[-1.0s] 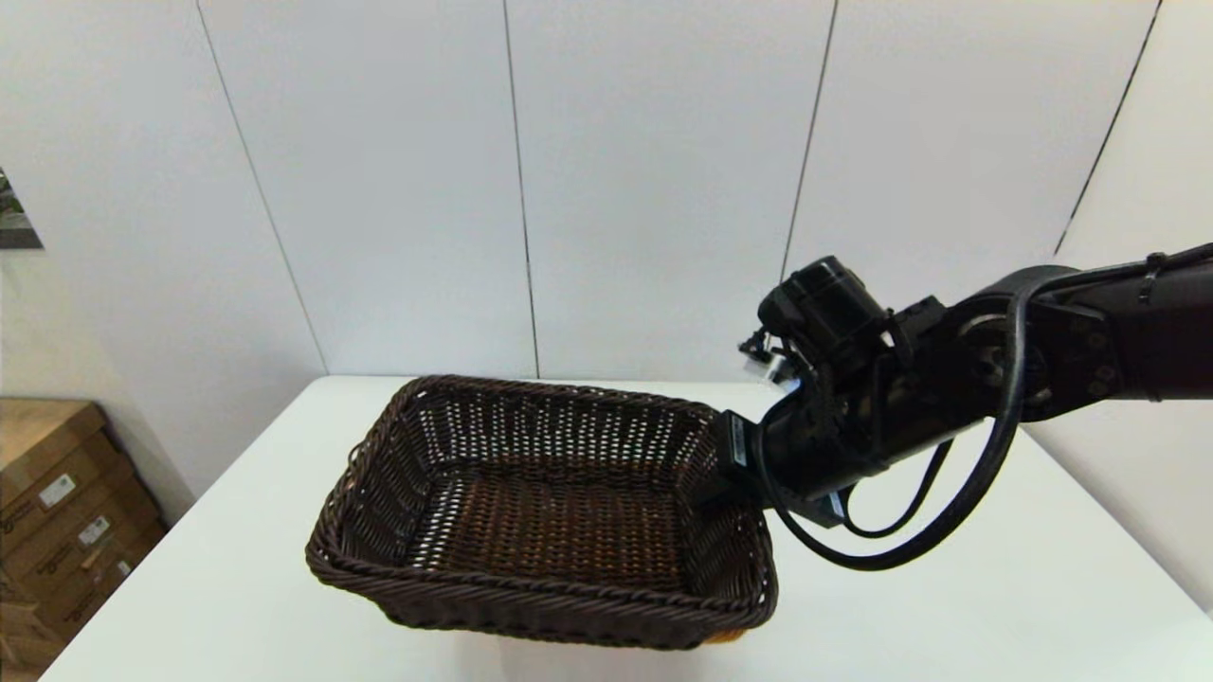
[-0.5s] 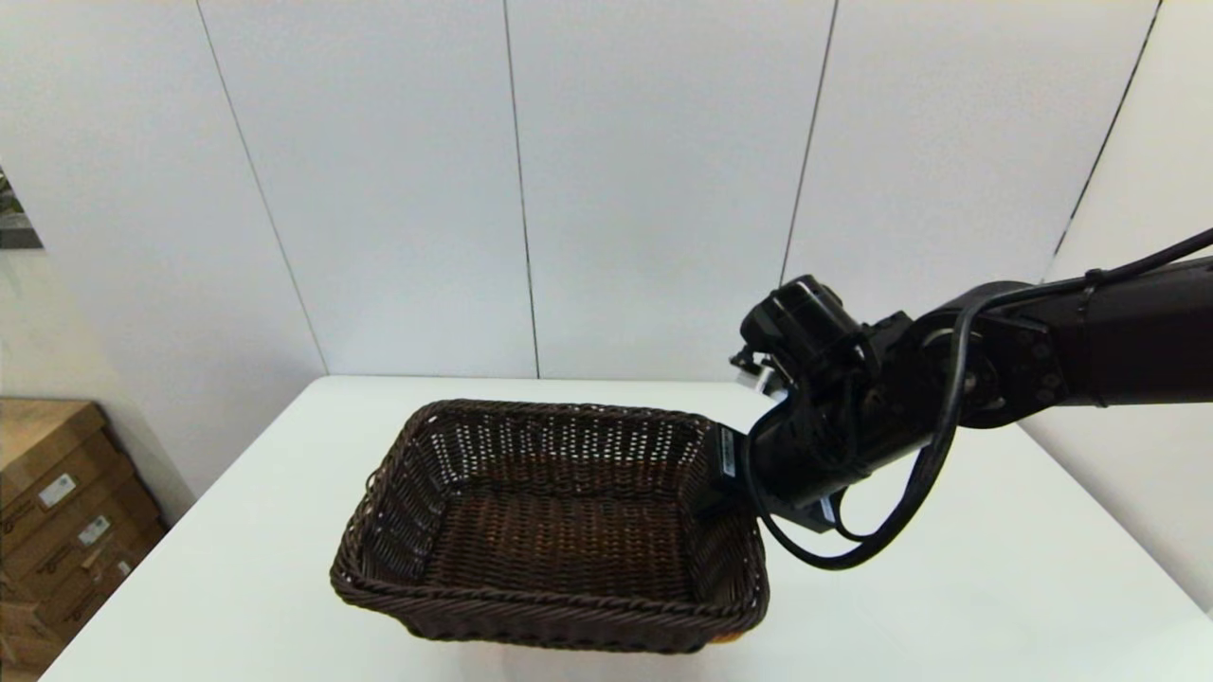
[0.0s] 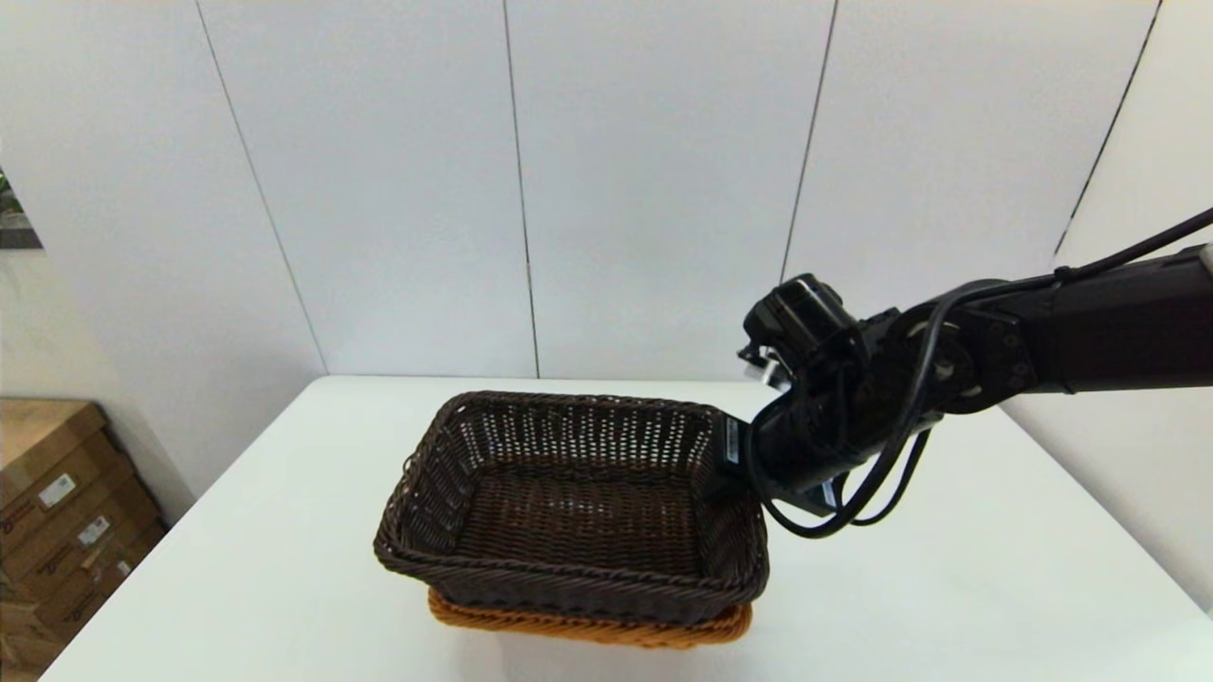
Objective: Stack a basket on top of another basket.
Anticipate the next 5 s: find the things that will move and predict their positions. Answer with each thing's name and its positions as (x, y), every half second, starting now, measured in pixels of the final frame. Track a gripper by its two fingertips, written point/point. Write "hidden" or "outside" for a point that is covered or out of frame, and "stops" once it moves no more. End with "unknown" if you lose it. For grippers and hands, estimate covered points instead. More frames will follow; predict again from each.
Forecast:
robot's right gripper: (709, 497)/(720, 502) (709, 494)/(721, 498) (712, 482)/(723, 487) (710, 484)/(721, 489) (708, 488)/(719, 493) (705, 491)/(716, 496) (705, 491)/(716, 496) (707, 495)/(717, 500) (710, 498)/(721, 502) (691, 493)/(741, 513) (724, 414)/(797, 428)

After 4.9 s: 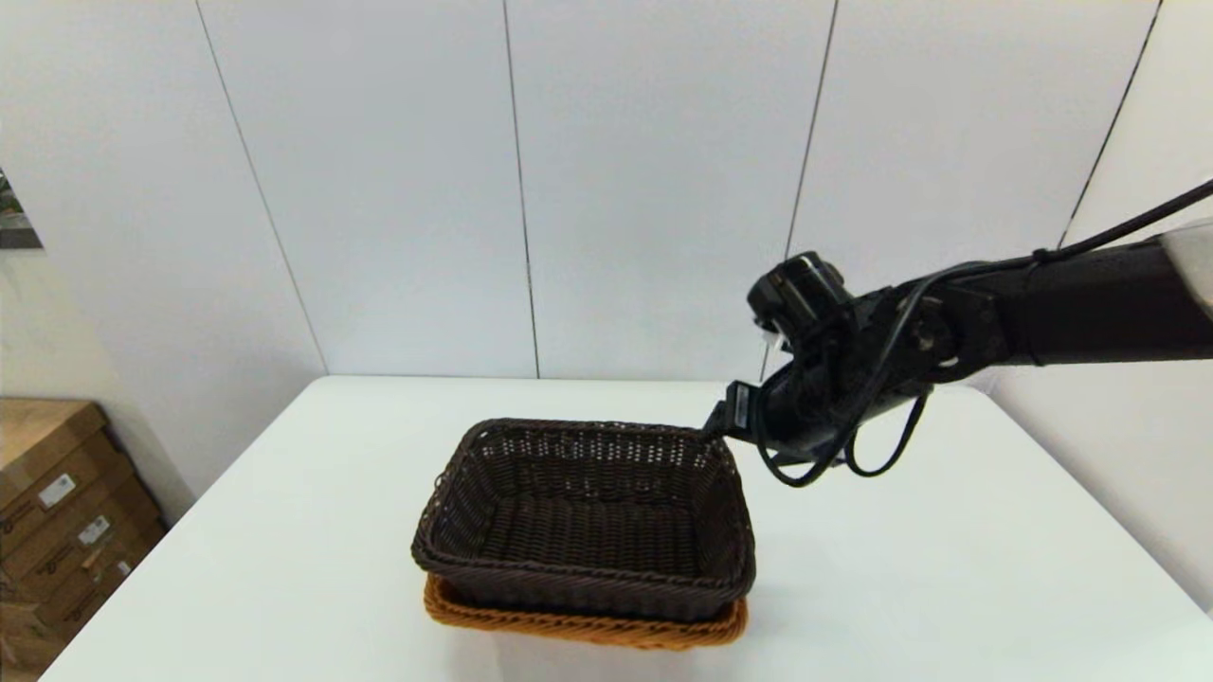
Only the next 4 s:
robot's right gripper: (709, 442)/(776, 462) (765, 347)/(849, 338) (905, 345)/(1004, 315) outside outside outside outside outside outside

